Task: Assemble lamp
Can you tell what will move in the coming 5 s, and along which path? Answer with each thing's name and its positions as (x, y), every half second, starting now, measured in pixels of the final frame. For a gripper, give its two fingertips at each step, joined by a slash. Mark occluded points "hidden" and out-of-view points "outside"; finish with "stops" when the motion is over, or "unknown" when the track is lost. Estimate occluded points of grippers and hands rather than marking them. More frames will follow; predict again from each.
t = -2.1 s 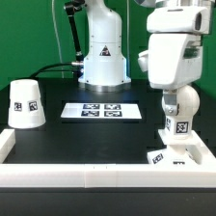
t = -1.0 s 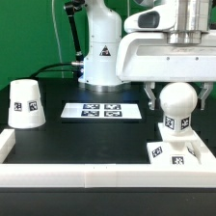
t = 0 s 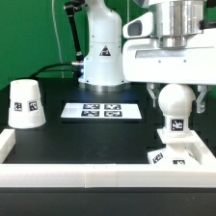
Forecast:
gripper: (163, 108)/(193, 111) (166, 107)/(188, 112) (166, 106)/(190, 113) (170, 101)/(197, 108) (174, 100)/(204, 106) (166, 101)/(201, 107) (120, 106)/(154, 108) (86, 101)/(119, 103) (82, 99)/(115, 101) (55, 84)/(84, 84) (52, 84)/(82, 84)

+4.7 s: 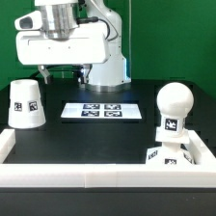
white lamp shade: (26, 105) (26, 105) (26, 105) (26, 105) (26, 105) (31, 105) (32, 103) (58, 91) (77, 83) (91, 78) (112, 64)
gripper: (52, 84)/(81, 84) (49, 82)/(79, 82) (33, 79)/(62, 78) (29, 84)/(58, 83) (29, 90)/(57, 90) (37, 90)/(49, 90) (42, 90)/(44, 90) (76, 78)/(78, 78) (88, 69)/(90, 69) (107, 61)/(109, 61) (130, 43)/(132, 43)

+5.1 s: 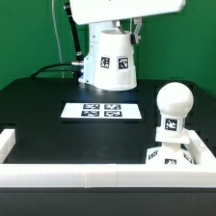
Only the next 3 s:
white lamp shade: (116, 61) (134, 53) (168, 54) (179, 69) (176, 94) (174, 114) (169, 113)
white lamp base: (170, 152) (170, 152) (170, 152) (170, 152) (170, 152) (170, 152) (166, 151)
gripper: (129, 44)/(132, 44) (150, 32)/(153, 32) (188, 24)/(191, 23) (203, 49)/(206, 49) (194, 73)/(197, 72) (182, 80)/(197, 79) (164, 75)/(205, 73)

